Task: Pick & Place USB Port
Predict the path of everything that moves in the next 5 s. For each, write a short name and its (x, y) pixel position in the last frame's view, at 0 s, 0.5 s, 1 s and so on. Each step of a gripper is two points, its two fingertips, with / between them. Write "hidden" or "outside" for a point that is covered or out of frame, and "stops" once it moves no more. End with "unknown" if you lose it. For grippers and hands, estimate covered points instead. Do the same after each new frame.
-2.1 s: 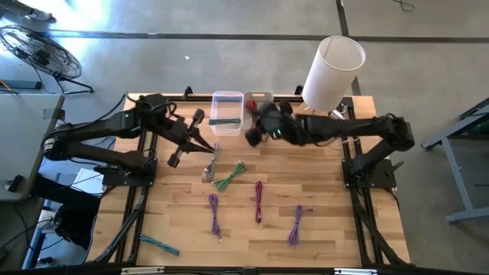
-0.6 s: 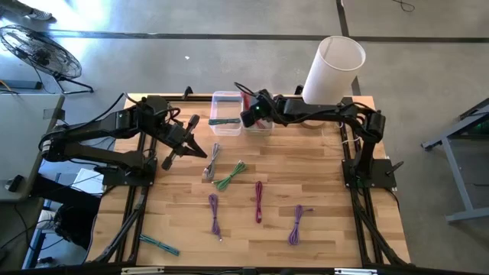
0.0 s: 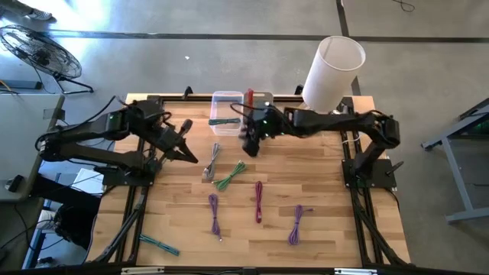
robot's left gripper: (198, 162)/(198, 163) (181, 134)/(181, 134) (191, 139)/(191, 139) (204, 146)/(204, 147) (202, 147)/(203, 152) (204, 155)/(208, 163) (207, 165)/(215, 172) (205, 159)/(213, 166) (208, 160)/(216, 167) (206, 166)/(212, 173) (207, 173)/(207, 173)
robot's right gripper: (239, 137)/(241, 131) (263, 179)/(261, 171) (297, 211)/(291, 203) (326, 197)/(320, 188) (335, 191)/(329, 183) (338, 189)/(333, 181) stops

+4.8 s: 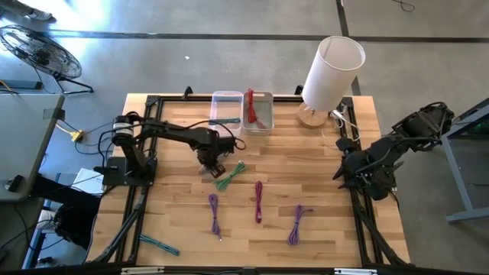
grey cable bundle: (211, 162) (216, 144) (224, 97) (227, 87) (231, 99) (233, 108) (234, 112) (235, 115) stops
robot's left gripper: (207, 170)/(208, 170) (220, 159)/(221, 160) (226, 97)/(226, 97) (224, 99)/(224, 100) (230, 108)/(231, 108) (230, 114)/(231, 114) (229, 116)/(230, 116) (227, 116)/(233, 118) (235, 115)/(240, 118) (224, 129)/(226, 137) (224, 177)/(221, 188)
robot's right gripper: (338, 188)/(333, 181) (338, 187)/(333, 180) (333, 186)/(329, 178) (329, 187)/(325, 179) (325, 191)/(322, 183) (327, 190)/(323, 182) (328, 191)/(324, 184) (328, 192)/(324, 184) (333, 200)/(328, 192) (336, 197)/(331, 190) (337, 196)/(332, 189)

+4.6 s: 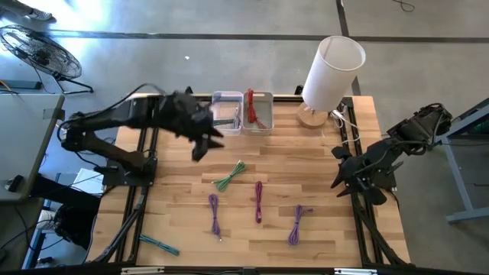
purple cable bundle: (215, 215) (215, 215) (215, 215) (215, 215) (215, 215) (215, 215) (215, 215) (216, 215) (217, 215) (221, 209) (231, 196)
robot's left gripper: (223, 137)/(224, 146) (225, 185)/(222, 196) (204, 199)/(209, 206) (198, 206)/(203, 214) (208, 219)/(216, 225) (212, 219)/(221, 222) (210, 213)/(219, 216) (210, 215)/(219, 218) (213, 218)/(222, 221) (215, 217)/(216, 218) (227, 198)/(227, 199)
robot's right gripper: (337, 197)/(332, 189) (337, 196)/(332, 189) (334, 193)/(329, 185) (324, 179)/(321, 171) (316, 163)/(315, 154) (325, 181)/(321, 173) (331, 185)/(327, 177) (332, 185)/(327, 177) (334, 188)/(329, 180) (336, 190)/(330, 182) (340, 196)/(333, 188)

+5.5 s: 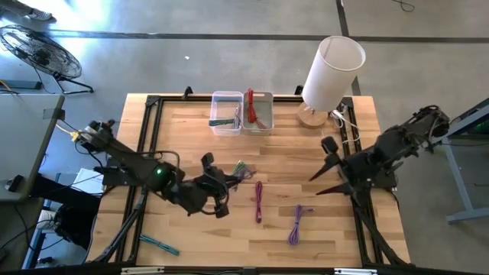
purple cable bundle: (241, 177) (258, 189) (260, 192) (262, 189) (265, 185) (267, 181) (275, 173) (289, 154) (269, 134) (255, 116) (253, 106)
robot's left gripper: (240, 179)/(240, 179) (258, 186)/(258, 187) (261, 189)/(261, 190) (263, 185)/(263, 186) (268, 184)/(268, 184) (268, 183)/(267, 185) (268, 174)/(266, 184) (233, 142)/(235, 151) (205, 132)/(206, 141) (182, 124)/(183, 133) (179, 132)/(179, 141)
robot's right gripper: (315, 193)/(309, 181) (290, 199)/(283, 178) (273, 196)/(268, 175) (267, 203)/(260, 182) (263, 195)/(258, 176) (260, 182)/(260, 181) (270, 175)/(270, 174) (284, 156)/(285, 155) (263, 136)/(263, 135) (246, 117)/(247, 117) (251, 101)/(252, 101)

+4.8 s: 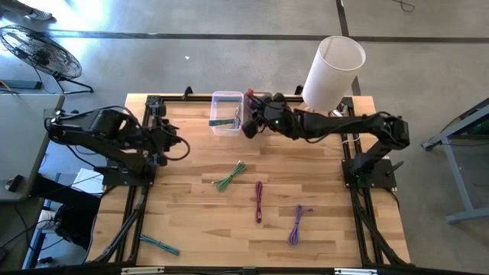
robot's left gripper: (179, 128)/(179, 137) (179, 136)/(178, 144) (179, 137)/(178, 145) (179, 137)/(178, 145) (179, 140)/(178, 148) (179, 145)/(177, 153) (198, 148)/(198, 156) (219, 158)/(220, 166) (224, 166)/(227, 172) (227, 175)/(231, 180) (226, 175)/(229, 181)
robot's right gripper: (248, 108)/(249, 107) (254, 101)/(255, 101) (257, 104)/(258, 104) (252, 105)/(258, 102) (250, 101)/(257, 97) (230, 121)/(232, 113) (256, 160)/(252, 149) (296, 170)/(292, 157) (313, 185)/(307, 173) (319, 196)/(311, 184) (322, 200)/(313, 188)

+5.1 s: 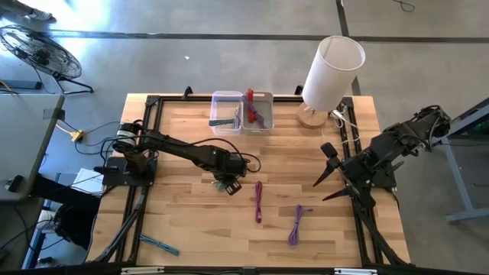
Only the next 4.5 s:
green cable bundle: (230, 176) (230, 176) (229, 176) (233, 169) (244, 152) (250, 144) (256, 153) (259, 157) (260, 157) (265, 137)
robot's left gripper: (226, 175)/(230, 181) (226, 177)/(230, 182) (226, 180)/(228, 184) (228, 177)/(228, 177) (244, 150)/(244, 150) (252, 147)/(252, 147) (259, 157)/(259, 157) (262, 162)/(262, 162) (262, 163)/(262, 163) (251, 156)/(250, 159)
robot's right gripper: (322, 200)/(313, 188) (322, 200)/(313, 188) (322, 200)/(313, 188) (322, 200)/(313, 188) (310, 181)/(305, 168) (295, 179)/(290, 164) (266, 165)/(264, 150) (257, 166)/(255, 152) (256, 159)/(256, 158) (257, 150)/(257, 149)

